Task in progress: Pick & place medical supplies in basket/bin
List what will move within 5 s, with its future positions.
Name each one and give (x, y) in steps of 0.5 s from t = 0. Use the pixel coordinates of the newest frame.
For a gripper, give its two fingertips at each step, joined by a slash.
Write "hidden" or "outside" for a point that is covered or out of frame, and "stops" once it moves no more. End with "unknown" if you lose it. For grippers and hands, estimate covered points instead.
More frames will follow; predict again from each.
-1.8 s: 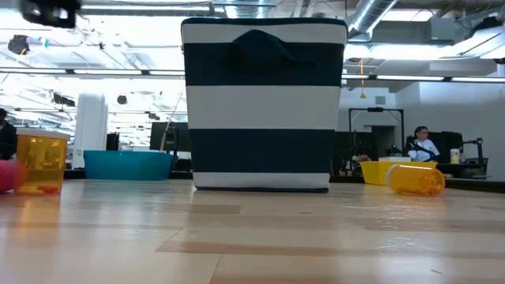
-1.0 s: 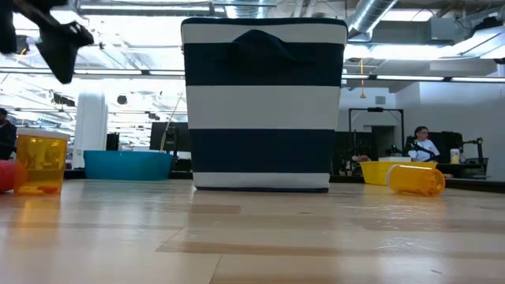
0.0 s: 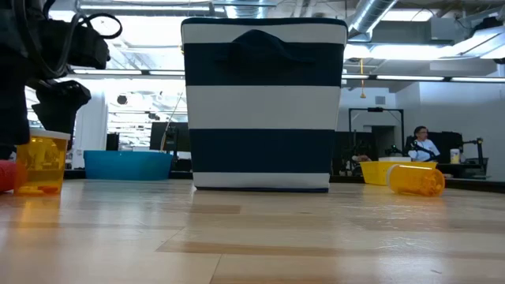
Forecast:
orange pill bottle with white cap: (41, 162) (42, 162) (48, 161) (69, 150) (105, 117) (132, 96) (130, 116) (132, 128) (133, 135) (133, 140) (133, 143)
robot's left gripper: (65, 149)/(25, 143) (61, 151)/(33, 145) (57, 150)/(41, 146) (81, 140)/(78, 136) (102, 110)/(111, 105) (131, 88)/(141, 88) (128, 113)/(141, 114) (125, 125)/(138, 126) (126, 126)/(141, 126) (125, 137)/(140, 136) (123, 139)/(137, 136)

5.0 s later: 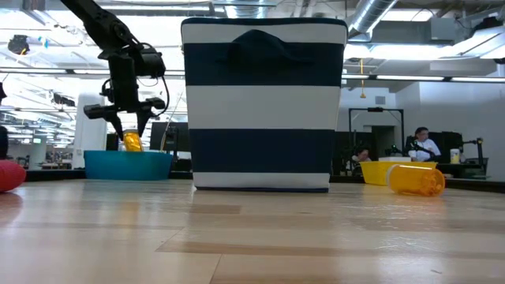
orange pill bottle with white cap: (133, 143) (131, 143) (134, 141) (139, 140) (144, 139) (146, 145) (147, 155) (148, 160) hidden hidden hidden
robot's left gripper: (123, 139)/(137, 136) (121, 138)/(135, 135) (125, 137)/(139, 134) (128, 135)/(143, 133) (135, 132)/(150, 130) (139, 140)/(154, 139) (139, 150)/(155, 150) (139, 154)/(157, 154) (138, 153)/(159, 153) (146, 133)/(166, 131) (165, 126)/(173, 123)

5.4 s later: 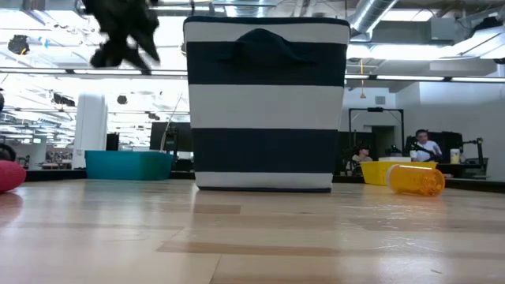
orange pill bottle with white cap: (415, 180) (415, 180) (415, 180) (415, 180) (415, 180) (408, 180) (407, 180) (410, 180) (420, 140) (414, 2) hidden
robot's left gripper: (151, 75)/(157, 67) outside outside outside outside outside outside outside outside outside outside
robot's right gripper: outside outside (389, 5)/(411, 34) (398, 102)/(428, 111) (409, 167)/(439, 173) (397, 195)/(425, 200) (395, 209)/(421, 210) (400, 206)/(419, 206) (409, 184)/(429, 191) outside outside

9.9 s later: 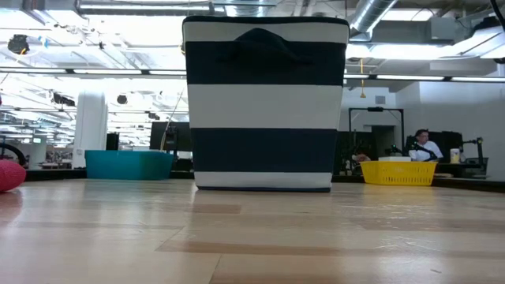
robot's left gripper: outside outside outside outside outside outside outside outside outside (169, 24)/(176, 19) (146, 71)/(155, 69)

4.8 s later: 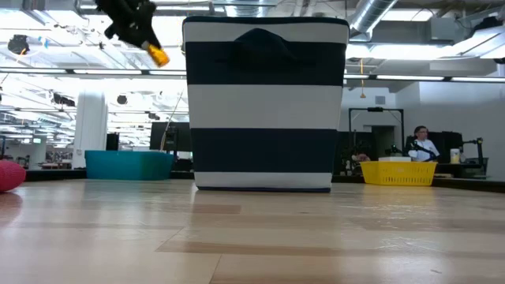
orange pill bottle with white cap: (156, 54) (143, 95) (141, 101) (143, 114) (138, 123) (133, 131) (131, 135) (130, 134) (127, 136) (124, 140) hidden
robot's left gripper: (152, 51)/(160, 48) (139, 92)/(149, 91) (137, 98)/(147, 97) (137, 110)/(149, 109) (132, 120)/(144, 120) (127, 125)/(141, 124) (124, 132)/(140, 130) (123, 132)/(137, 130) (125, 134)/(137, 131) (116, 137)/(129, 135) (116, 154)/(128, 150)

